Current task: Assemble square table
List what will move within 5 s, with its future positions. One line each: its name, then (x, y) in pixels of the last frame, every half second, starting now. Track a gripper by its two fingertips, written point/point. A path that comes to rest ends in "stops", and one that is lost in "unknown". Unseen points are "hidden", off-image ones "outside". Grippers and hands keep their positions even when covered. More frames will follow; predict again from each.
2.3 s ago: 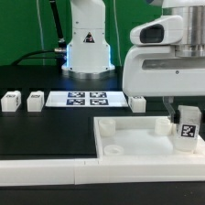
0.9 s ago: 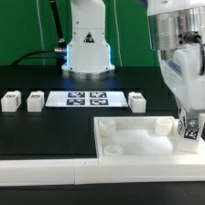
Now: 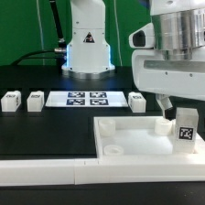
gripper: (174, 119)/outside (170, 123)/outside (179, 123)/(199, 125) (178, 122)/(193, 127) (188, 122)/(192, 128) (193, 122)/(190, 129) (193, 119)/(190, 133) (182, 117)/(203, 131) (174, 117)/outside (180, 120)/(203, 125) (184, 120)/(197, 126)

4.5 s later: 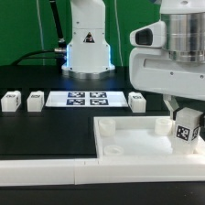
gripper: (180, 120)/(203, 125) (184, 120)/(197, 126) (190, 121)/(194, 128) (192, 121)/(191, 128) (194, 117)/(192, 132) (199, 99)/(199, 112) (199, 100)/(199, 112) (195, 92)/outside (187, 94)/outside (154, 101)/(183, 105) (150, 103)/(184, 103)

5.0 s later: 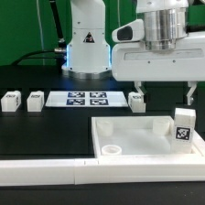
white table leg: (137, 102) (137, 102) (137, 102) (137, 102) (137, 102) (137, 102) (136, 102) (135, 102) (134, 102) (133, 98) (132, 95)
gripper: (150, 103)/(184, 103) (140, 93)/(172, 91) (139, 96)/(169, 94) (132, 98)/(161, 95) (128, 99)/(155, 97) (126, 99)/(153, 98) (124, 102)/(151, 103) (128, 103)/(144, 103) (130, 103)/(141, 103) (127, 93)/(140, 93) (126, 82)/(140, 82)

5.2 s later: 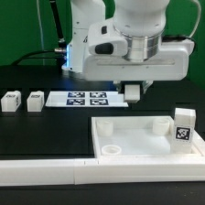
white table leg: (132, 94) (132, 78) (124, 72) (117, 67) (115, 83) (115, 104) (117, 116) (116, 124) (116, 128) (113, 128) (113, 128)
gripper: (124, 94)/(138, 93) (124, 69)/(140, 68) (118, 64)/(135, 64) (106, 50)/(125, 52) (94, 66)/(113, 68) (112, 98)/(130, 100) (109, 107)/(128, 108) (107, 111)/(125, 113) (107, 117)/(125, 118) (96, 117)/(135, 120) (95, 117)/(136, 120)

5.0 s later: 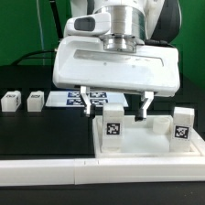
gripper: (95, 117)/(136, 120) (84, 112)/(125, 110) (98, 115)/(140, 111) (98, 126)/(140, 122) (107, 124)/(126, 124) (104, 126)/(120, 129) (111, 126)/(117, 132) (109, 123)/(131, 129) (95, 126)/(134, 129) (96, 127)/(132, 125) (104, 126)/(122, 127)

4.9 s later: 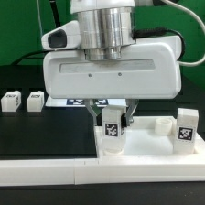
gripper: (104, 126)/(122, 126) (111, 124)/(120, 129) (115, 122)/(120, 132) (106, 124)/(136, 131) (95, 128)/(138, 126) (106, 128)/(129, 127) (106, 126)/(123, 129) (110, 126)/(114, 131) (107, 125)/(123, 134) (100, 125)/(134, 131) (92, 131)/(134, 129)

